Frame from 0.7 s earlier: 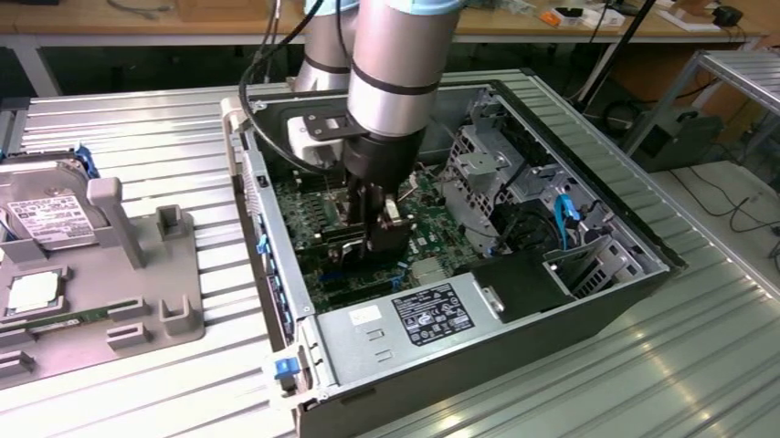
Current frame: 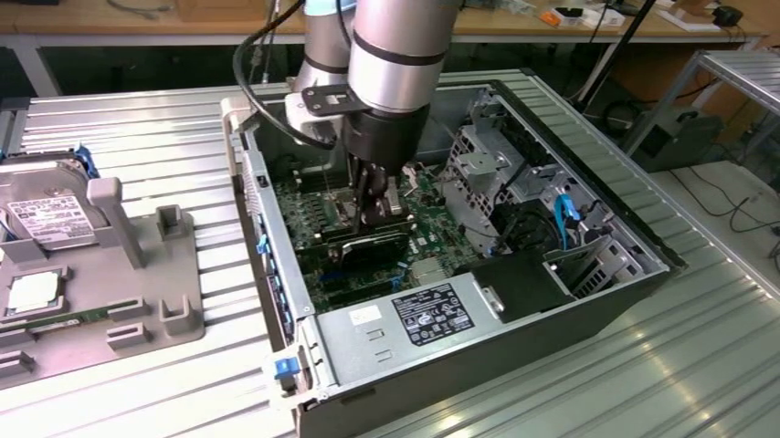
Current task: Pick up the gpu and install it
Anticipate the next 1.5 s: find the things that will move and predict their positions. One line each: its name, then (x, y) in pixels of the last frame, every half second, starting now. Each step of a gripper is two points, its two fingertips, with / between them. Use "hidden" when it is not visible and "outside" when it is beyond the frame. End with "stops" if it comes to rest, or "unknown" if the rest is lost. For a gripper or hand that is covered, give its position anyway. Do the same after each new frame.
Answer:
robot gripper: (364, 232)/(360, 221) (336, 231)/(333, 219) (312, 231)/(309, 219) (291, 232)/(289, 220)

